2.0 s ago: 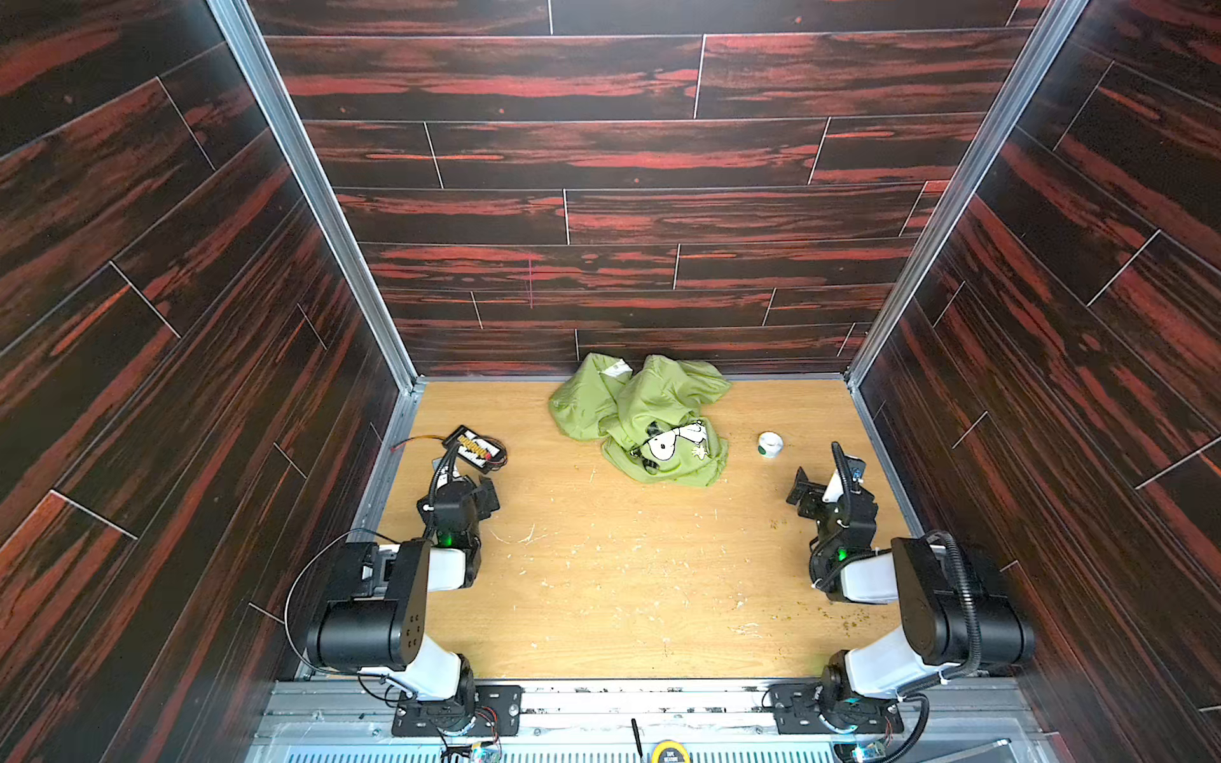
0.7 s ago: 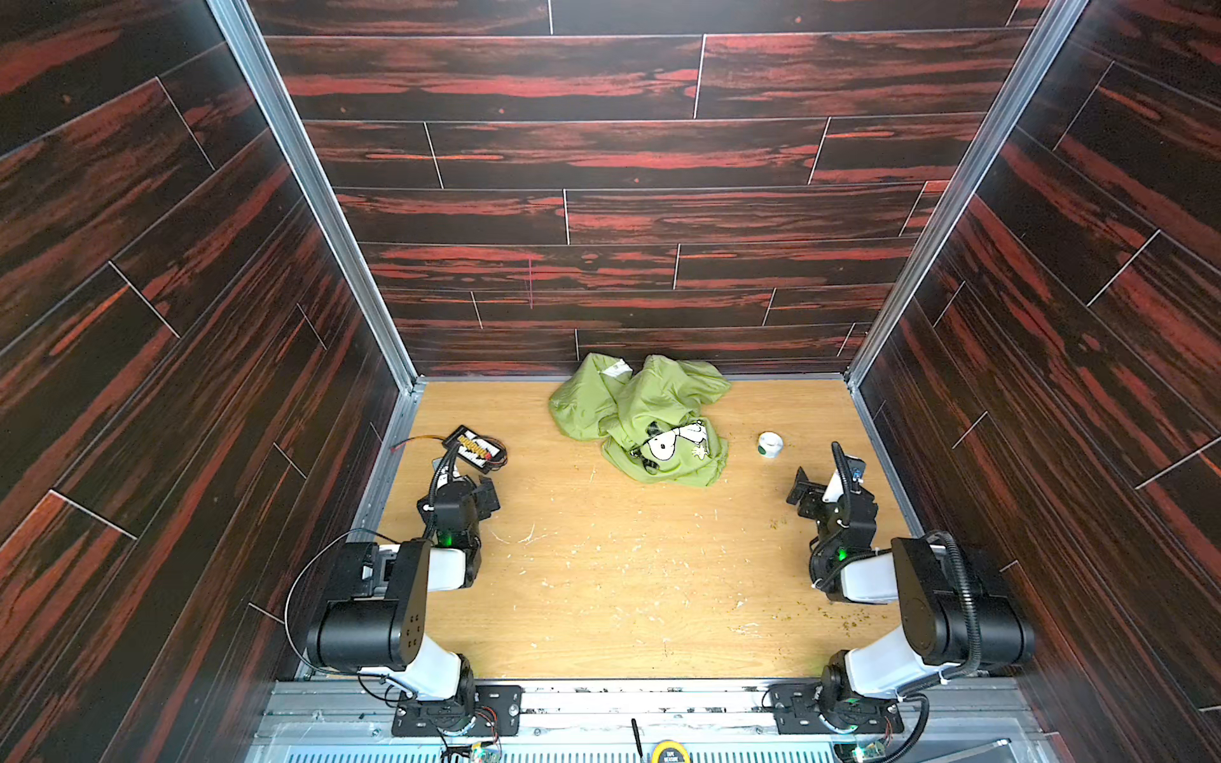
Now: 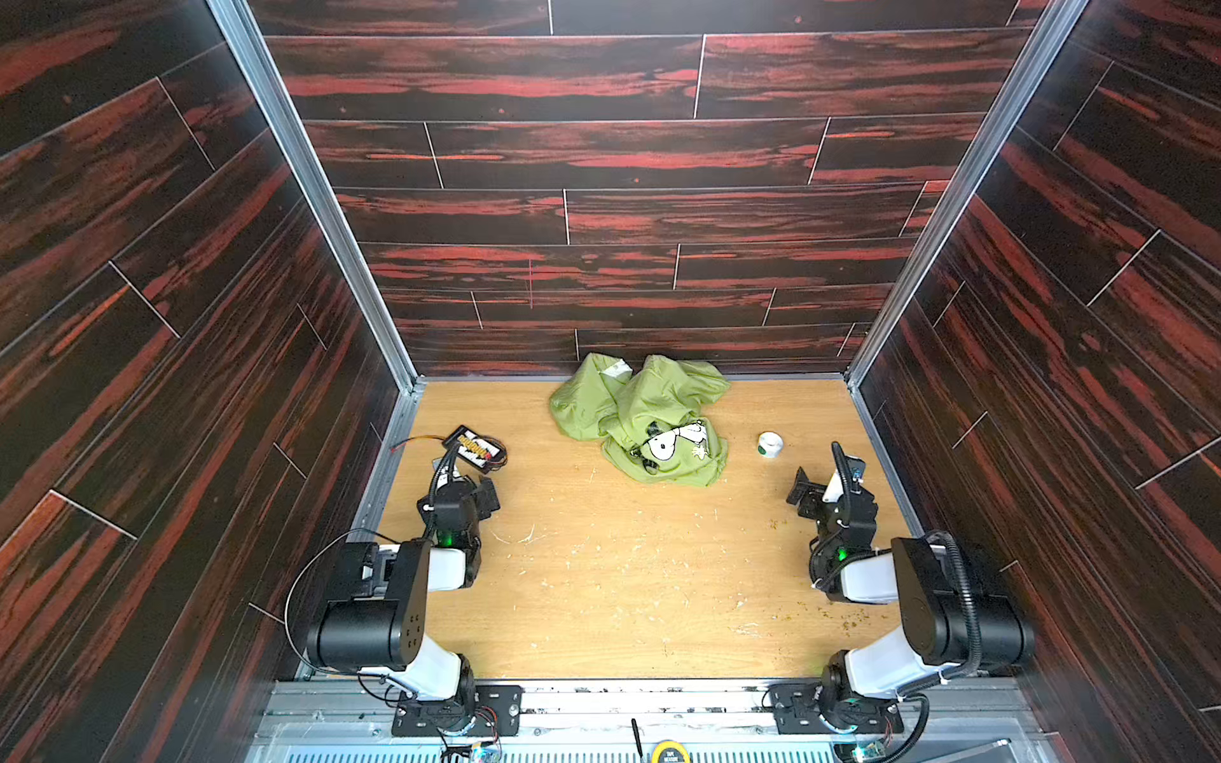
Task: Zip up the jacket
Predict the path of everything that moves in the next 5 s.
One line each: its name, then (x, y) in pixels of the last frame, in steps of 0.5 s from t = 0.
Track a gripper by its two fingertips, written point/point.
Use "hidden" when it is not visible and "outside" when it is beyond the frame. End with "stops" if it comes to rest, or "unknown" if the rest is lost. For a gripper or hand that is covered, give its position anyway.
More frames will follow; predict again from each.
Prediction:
green Snoopy jacket: (641, 416) (641, 416) (641, 416) (641, 416) (641, 416) (641, 416) (641, 416) (628, 431) (656, 481) (672, 486) (677, 486)
robot's left gripper: (436, 493)/(480, 479) (411, 474)/(458, 454) (370, 472)/(412, 433) (423, 485)/(454, 451) (482, 459)/(514, 430) (532, 485)/(565, 464) (540, 480)/(572, 461) (537, 439)/(566, 423) (559, 454)/(590, 443) (576, 449)/(612, 441) (592, 418)/(629, 417)
robot's right gripper: (800, 469)/(847, 480) (813, 461)/(862, 475) (840, 408)/(885, 430) (805, 420)/(837, 446) (719, 381)/(744, 394) (659, 402)/(686, 412) (668, 413)/(671, 414) (649, 405)/(650, 405) (714, 479)/(715, 479) (715, 487)/(746, 495) (730, 473)/(762, 486)

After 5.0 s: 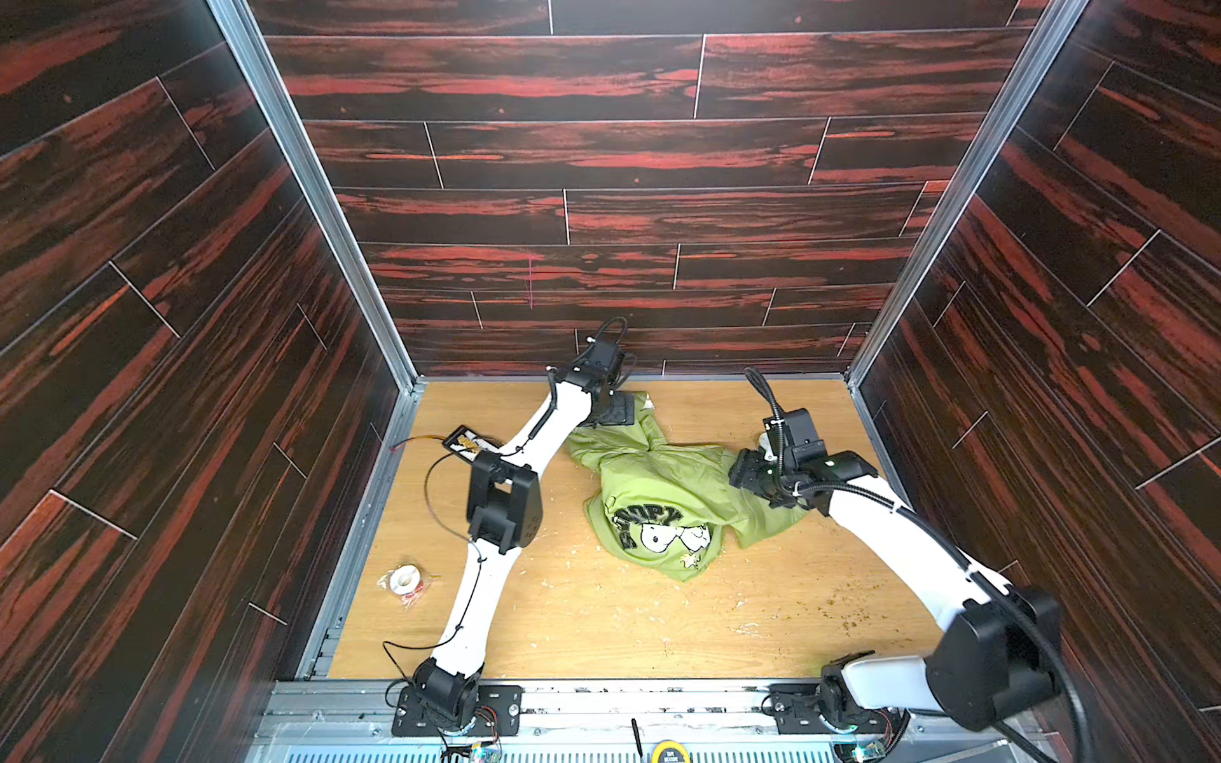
green Snoopy jacket: (677, 486) (677, 486) (679, 466) (698, 437) (697, 433) (684, 433) (679, 440) (691, 435) (719, 427) (715, 437) (690, 443)
robot's left gripper: (591, 418)/(629, 417) (611, 436)/(630, 436) (615, 383)/(616, 383) (567, 300)/(584, 291) (583, 441)/(615, 439) (648, 446)/(687, 465) (687, 445)/(727, 462) (686, 447)/(687, 448) (626, 392)/(657, 400) (654, 480)/(693, 500) (646, 460)/(681, 470)
robot's right gripper: (730, 473)/(762, 485) (717, 479)/(731, 485) (719, 420)/(720, 420) (745, 309)/(746, 310) (716, 301)/(717, 302) (691, 311)/(692, 311) (691, 326)/(692, 327) (719, 310)/(721, 311) (762, 293)/(763, 294) (717, 325)/(718, 326) (687, 332)/(689, 332)

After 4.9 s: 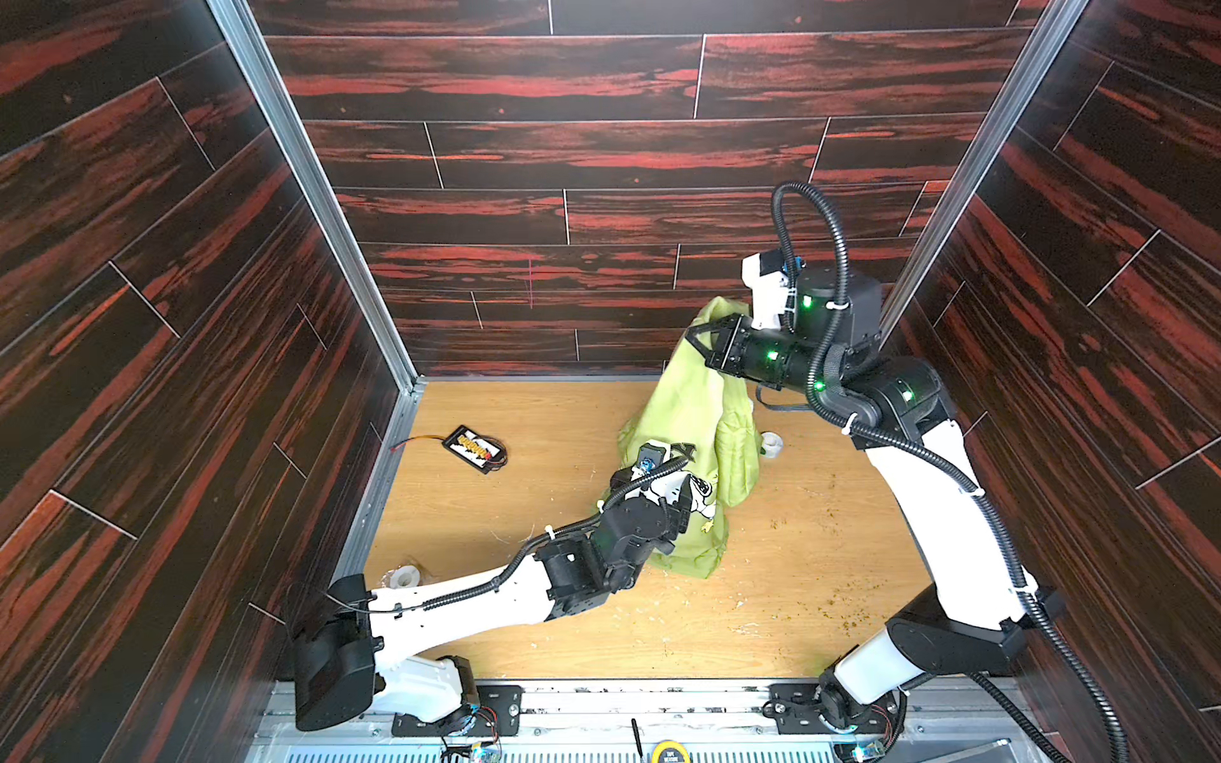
green Snoopy jacket: (693, 441) (679, 450) (671, 458) (670, 458) (671, 456) (689, 423) (735, 395) (662, 481) stops
robot's left gripper: (645, 464)/(688, 477) (644, 452)/(645, 452) (636, 459)/(637, 459) (625, 450)/(626, 451) (631, 442)/(632, 442) (633, 387)/(635, 387) (632, 350)/(634, 350) (633, 387)/(635, 388) (575, 409)/(600, 407) (609, 474)/(641, 483) (616, 506)/(640, 514)
robot's right gripper: (689, 332)/(690, 333) (690, 340)/(692, 341) (684, 353)/(686, 352) (689, 337)/(690, 337) (700, 334)/(701, 334) (743, 290)/(745, 290) (822, 265)/(823, 264) (720, 350)/(722, 350) (720, 379)/(741, 390) (725, 475)/(748, 486) (716, 492)/(717, 493)

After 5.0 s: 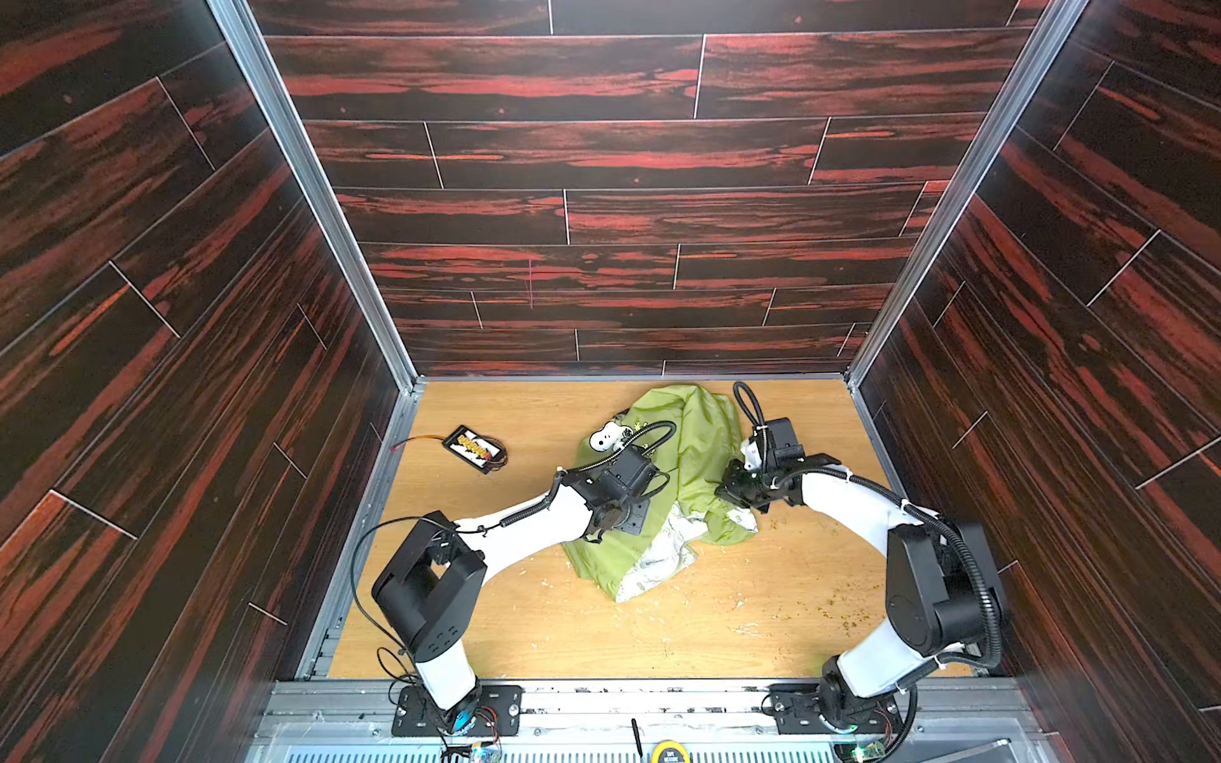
robot's left gripper: (616, 506)/(640, 514) (617, 501)/(646, 512) (637, 470)/(668, 484) (643, 498)/(668, 512) (652, 494)/(653, 495) (588, 471)/(589, 471) (506, 498)/(535, 492) (594, 478)/(626, 487) (639, 482)/(663, 500) (640, 487)/(641, 488) (629, 446)/(630, 446)
robot's right gripper: (716, 492)/(718, 493) (695, 425)/(695, 425) (707, 300)/(707, 300) (725, 330)/(725, 330) (716, 358)/(716, 359) (705, 367)/(705, 367) (695, 391)/(714, 399) (699, 460)/(718, 469) (691, 489)/(707, 499) (693, 492)/(694, 493) (714, 465)/(714, 466)

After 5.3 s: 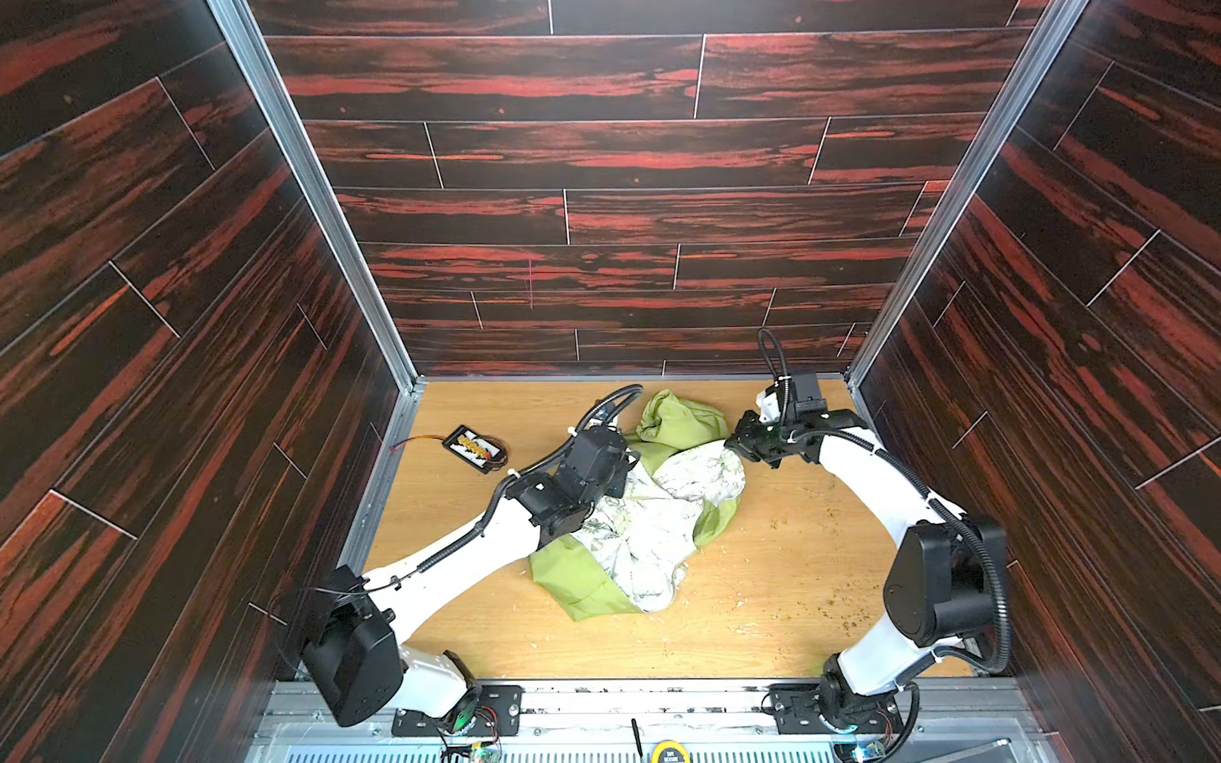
robot's left gripper: (608, 452)/(608, 452) (571, 445)/(572, 445) (543, 452)/(545, 452) (512, 465)/(513, 465) (505, 476)/(513, 473) (513, 481)/(544, 473) (595, 506)/(626, 502) (604, 516)/(634, 511) (607, 514)/(616, 513) (590, 490)/(590, 490) (560, 469)/(561, 469)
robot's right gripper: (727, 444)/(727, 444) (748, 390)/(748, 390) (740, 395)/(741, 395) (776, 434)/(777, 435) (789, 452)/(790, 452) (788, 440)/(804, 452) (735, 439)/(752, 448) (713, 450)/(728, 462) (719, 462)/(727, 470) (721, 432)/(721, 433) (720, 353)/(721, 354)

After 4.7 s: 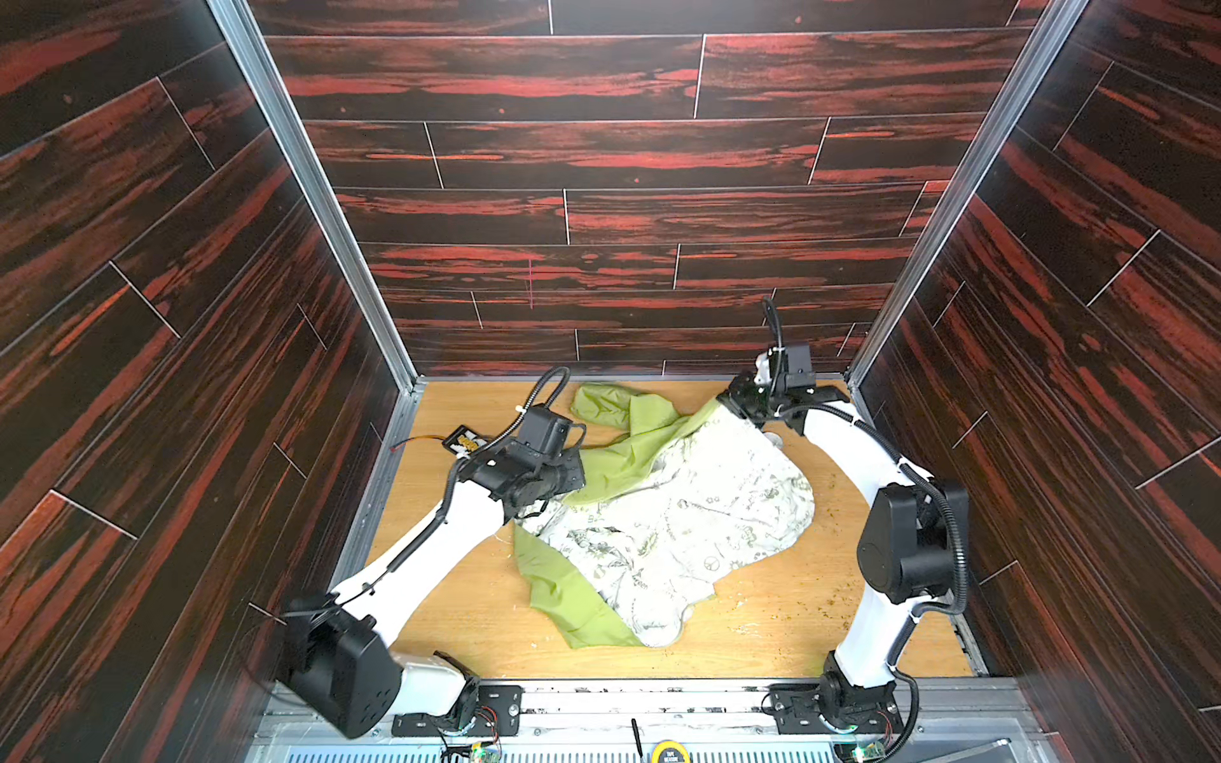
green Snoopy jacket: (654, 511) (658, 481) (654, 492) (647, 498) (645, 502) (645, 502) (645, 502) (645, 500) (645, 497) (647, 494) (654, 494)
robot's left gripper: (573, 472)/(574, 472) (548, 474)/(548, 474) (545, 549)/(545, 549) (537, 584)/(537, 584) (504, 601)/(528, 590) (560, 545)/(592, 546) (633, 560)/(662, 581) (637, 573)/(664, 596) (630, 581)/(657, 604) (627, 580)/(654, 602) (629, 596)/(644, 608)
robot's right gripper: (720, 397)/(721, 397) (712, 334)/(713, 334) (678, 346)/(678, 346) (662, 369)/(675, 379) (702, 396)/(721, 405) (743, 506)/(763, 518) (733, 543)/(748, 557) (730, 540)/(731, 542) (739, 494)/(740, 495) (770, 443)/(771, 444) (778, 415)/(779, 416)

